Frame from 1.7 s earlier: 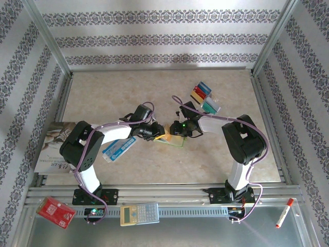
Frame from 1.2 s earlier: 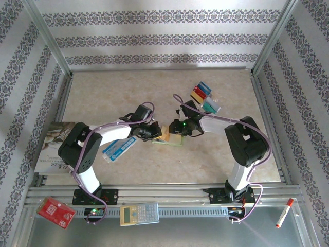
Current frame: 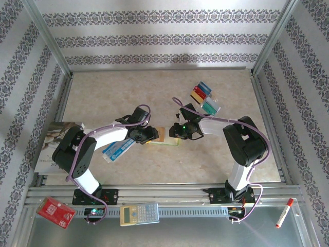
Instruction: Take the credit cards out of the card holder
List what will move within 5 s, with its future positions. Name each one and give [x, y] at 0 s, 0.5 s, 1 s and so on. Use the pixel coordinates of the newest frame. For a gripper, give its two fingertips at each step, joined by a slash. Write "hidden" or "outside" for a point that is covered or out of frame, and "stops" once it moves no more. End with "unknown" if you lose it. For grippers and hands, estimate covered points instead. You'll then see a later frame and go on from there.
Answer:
orange credit card: [159, 134] [160, 134] [160, 134] [161, 134] [166, 133] [168, 133] stops
robot's left gripper: [151, 140]/[157, 138] [152, 138]/[159, 136] [153, 139]/[158, 137] [157, 139]/[162, 137] [164, 135]/[168, 133] [167, 137]/[172, 134] [167, 133]/[170, 131] [161, 133]/[164, 131] [162, 133]/[165, 131] [160, 135]/[164, 134] [162, 136]/[165, 134]
robot's right gripper: [170, 136]/[174, 137] [170, 136]/[174, 137] [170, 136]/[174, 137] [170, 136]/[174, 137] [170, 135]/[174, 136] [180, 128]/[184, 129] [173, 123]/[177, 124] [171, 133]/[174, 133] stops

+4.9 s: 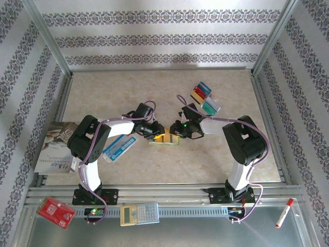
orange credit card: [169, 135] [169, 135] [165, 133] [157, 128] [155, 119] [161, 104] [168, 99] [175, 97] [183, 95] [191, 93] [196, 93]
robot's left gripper: [162, 136]/[165, 134] [164, 136]/[166, 135] [165, 135]/[165, 135] [156, 130]/[156, 130] [151, 118]/[151, 118] [159, 104]/[159, 104] [160, 101]/[160, 101] [150, 111]/[154, 105] [139, 123]/[149, 116] [154, 132]/[163, 127] [163, 132]/[171, 127]
robot's right gripper: [170, 133]/[173, 135] [170, 133]/[173, 135] [171, 133]/[174, 134] [171, 133]/[174, 134] [170, 120]/[175, 123] [171, 101]/[172, 107] [168, 101]/[168, 104] [171, 102]/[171, 102] [192, 97]/[193, 97] [203, 94]/[203, 94] [200, 94]/[200, 94]

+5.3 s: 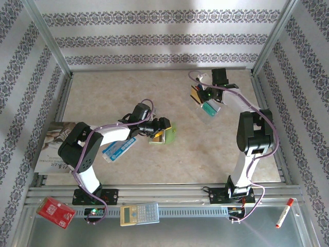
robot's left gripper: [163, 132]/[171, 127] [164, 132]/[171, 127] [164, 133]/[171, 128] [164, 134]/[172, 129] [169, 133]/[176, 128] [172, 133]/[178, 129] [171, 132]/[176, 130] [170, 125]/[174, 123] [172, 124]/[174, 123] [158, 119]/[163, 115] [150, 134]/[157, 130]
robot's right gripper: [199, 94]/[199, 94] [199, 95]/[200, 95] [198, 95]/[199, 94] [198, 95]/[201, 93] [199, 94]/[204, 93] [185, 116]/[190, 118] [182, 123]/[186, 126] [176, 130]/[179, 131] [170, 130]/[171, 130] [172, 134]/[173, 135] [172, 134]/[173, 135]

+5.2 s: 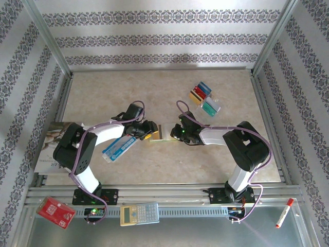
robot's left gripper: [151, 135]/[157, 131] [153, 137]/[159, 133] [154, 136]/[158, 134] [154, 136]/[157, 134] [154, 136]/[158, 135] [155, 137]/[158, 135] [156, 135]/[159, 133] [156, 135]/[159, 132] [156, 135]/[160, 133] [156, 130]/[159, 128] [157, 133]/[160, 132]
robot's right gripper: [172, 134]/[173, 135] [173, 134]/[174, 134] [173, 133]/[174, 133] [164, 126]/[169, 126] [165, 131]/[173, 130] [164, 131]/[174, 131] [167, 132]/[174, 131] stops

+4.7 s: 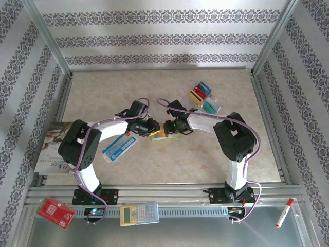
orange credit card: [162, 130] [162, 130] [162, 130] [162, 131] [167, 131] [170, 131] stops
robot's left gripper: [157, 132]/[160, 130] [157, 135]/[160, 133] [161, 132]/[161, 132] [159, 133]/[161, 132] [170, 130]/[174, 128] [171, 131]/[174, 129] [163, 129]/[166, 128] [163, 132]/[166, 130] [163, 133]/[166, 132] [164, 134]/[166, 133] [166, 133]/[167, 133]
robot's right gripper: [168, 131]/[174, 130] [168, 131]/[174, 130] [169, 132]/[175, 131] [171, 135]/[177, 136] [186, 123]/[192, 125] [182, 126]/[186, 127] [172, 131]/[175, 131] [176, 134]/[179, 134] stops

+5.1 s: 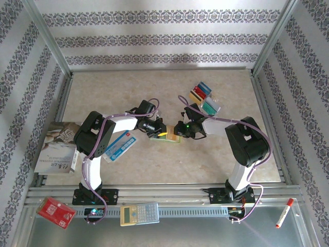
orange credit card: [171, 133] [163, 130] [155, 121] [159, 113] [163, 106] [170, 103] [179, 102] [189, 97] [196, 93] stops
robot's left gripper: [167, 133]/[167, 133] [161, 131]/[162, 131] [150, 120]/[151, 120] [155, 116]/[156, 116] [159, 107]/[159, 107] [158, 108]/[160, 106] [155, 124]/[162, 119] [162, 133]/[169, 129] stops
robot's right gripper: [175, 134]/[177, 134] [175, 133]/[178, 134] [175, 129]/[178, 130] [168, 112]/[173, 115] [164, 104]/[166, 109] [167, 104]/[167, 104] [183, 101]/[183, 101] [193, 92]/[193, 92] [196, 93]/[196, 93] stops

